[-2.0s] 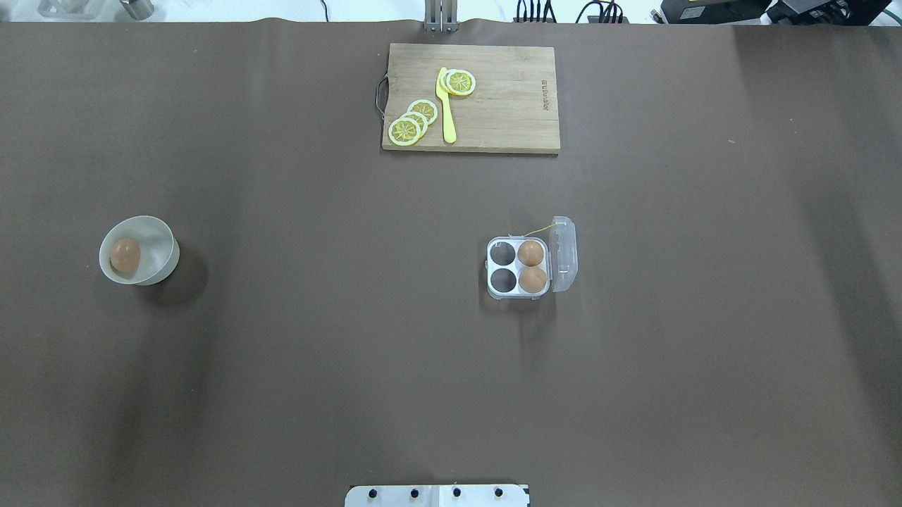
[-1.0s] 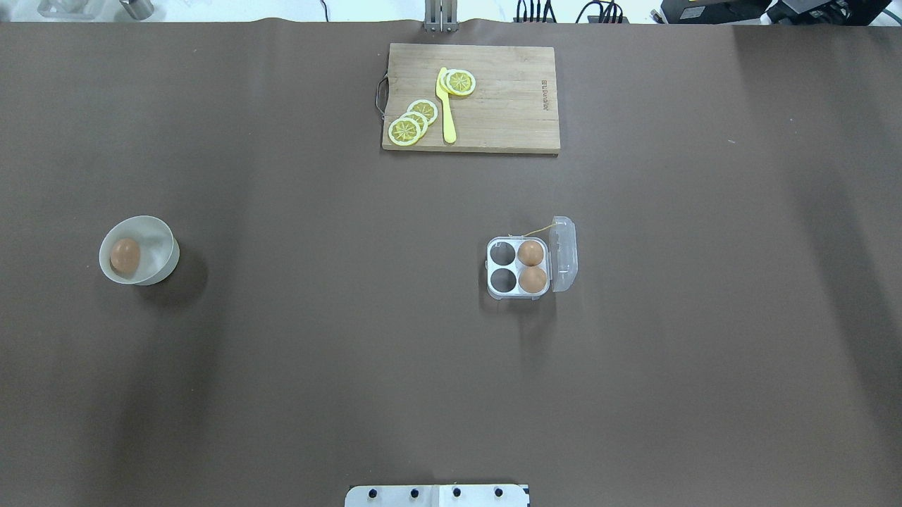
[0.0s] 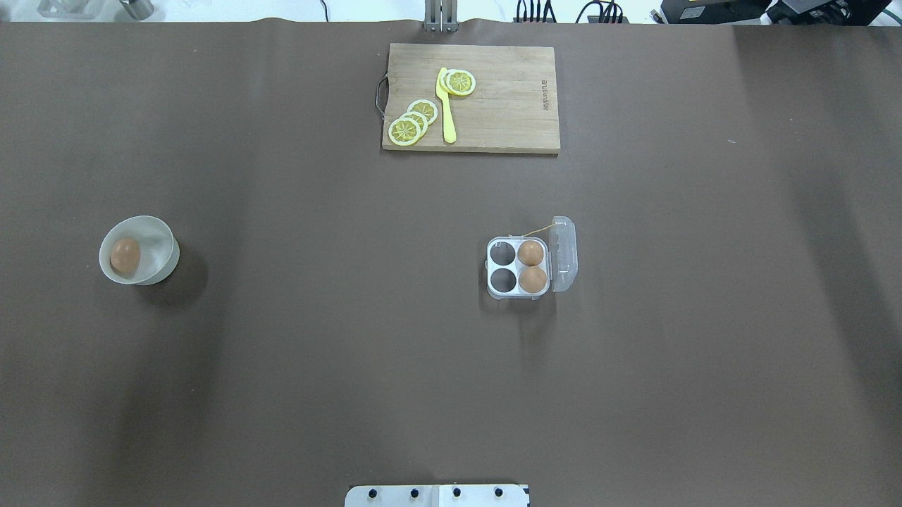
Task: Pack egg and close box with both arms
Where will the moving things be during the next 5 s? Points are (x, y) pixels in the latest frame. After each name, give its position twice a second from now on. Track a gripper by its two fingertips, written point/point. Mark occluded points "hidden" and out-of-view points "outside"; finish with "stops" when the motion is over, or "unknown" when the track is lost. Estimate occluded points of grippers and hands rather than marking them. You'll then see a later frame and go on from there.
robot's left gripper: outside outside outside outside outside/(17, 157) (46, 197)/(106, 188) (102, 224)/(154, 218) (110, 236)/(156, 232) (110, 241)/(155, 238) (111, 248)/(155, 246) (111, 251)/(155, 249)

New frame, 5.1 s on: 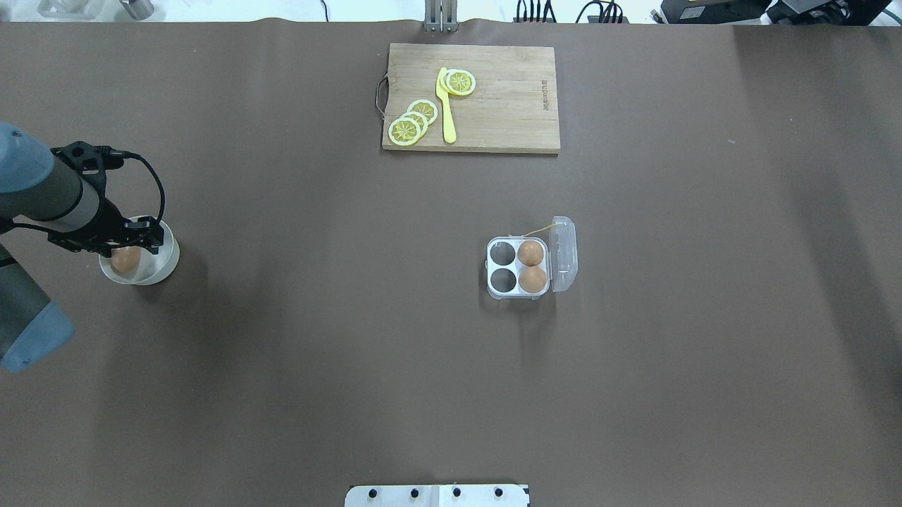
brown egg: (125, 258) (127, 259) (132, 257) (137, 255) (142, 253) stops
robot's left gripper: (111, 252)/(155, 250) (112, 256)/(156, 253) (115, 258)/(158, 256) (118, 257)/(159, 255) (119, 257)/(160, 255) (123, 256)/(164, 254) (128, 256)/(166, 254) (135, 259)/(168, 257) stops

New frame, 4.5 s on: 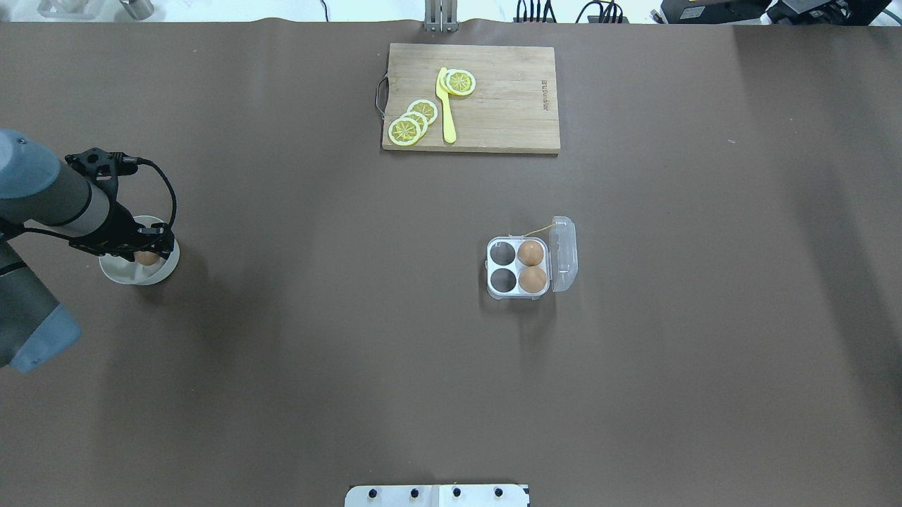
brown egg: (147, 252) (144, 249) (142, 246) (126, 247) (167, 203) (296, 180) (410, 209) (473, 238) (491, 244) (499, 254) (502, 267)
robot's left gripper: (136, 257)/(169, 255) (136, 256)/(167, 254) (136, 251)/(162, 249) (108, 254)/(136, 252) (149, 213)/(177, 211) (295, 175)/(321, 169) (411, 234)/(438, 228) (467, 250)/(491, 244) (489, 255)/(514, 249) (490, 261)/(515, 256) (491, 268)/(525, 262)

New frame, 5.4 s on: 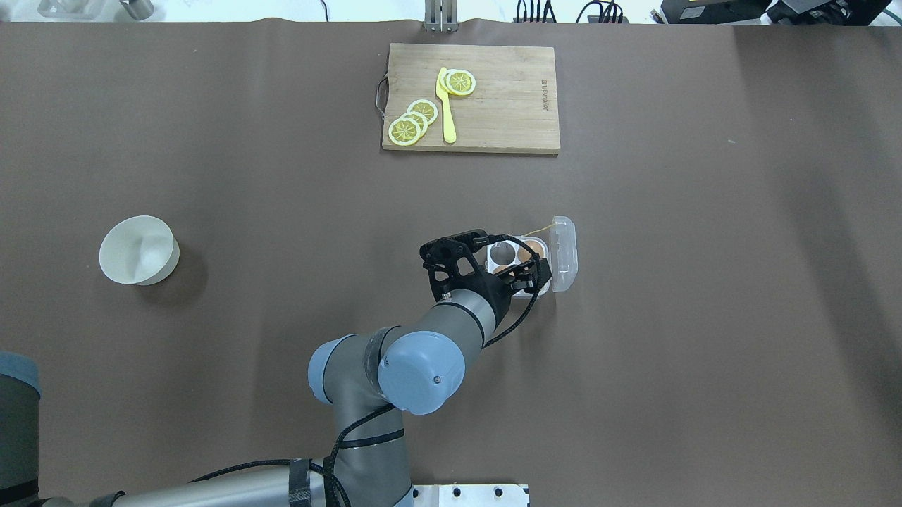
robot's left gripper: (485, 268)/(536, 258) (448, 212)/(500, 198) (357, 144)/(411, 129) (286, 118)/(344, 101) (269, 113)/(328, 95) (269, 110)/(329, 92) (267, 112)/(326, 93) (263, 113)/(322, 96) (242, 120)/(301, 107) (128, 100)/(190, 92) outside/(6, 106)
robot's right gripper: outside outside (863, 155)/outside (721, 203)/(746, 208) (644, 244)/(644, 244) (609, 264)/(609, 264) (576, 268)/(576, 268) (512, 256)/(512, 256) (499, 212)/(511, 216) (638, 110)/(685, 126) (836, 112)/(898, 108)

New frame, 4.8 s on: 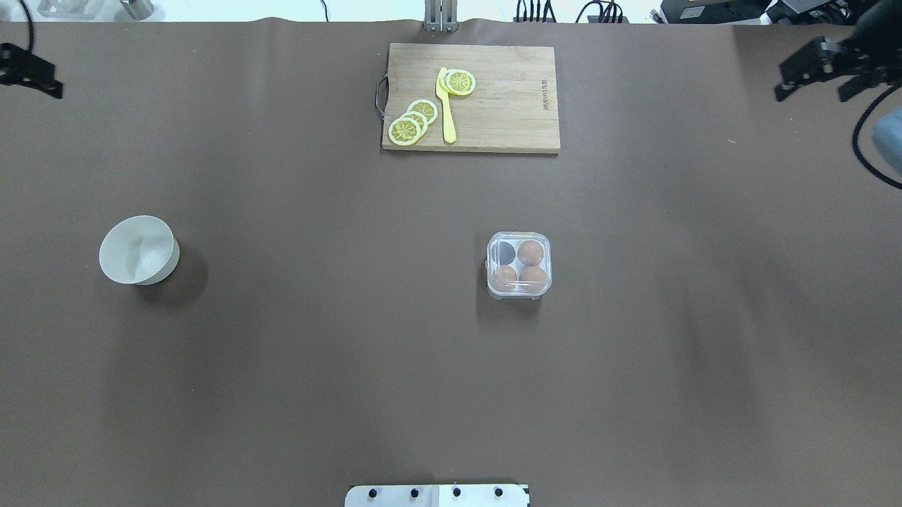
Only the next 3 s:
robot's left gripper: outside/(63, 93) outside outside outside outside stops
robot's right gripper: (776, 97)/(836, 98) outside outside outside stops

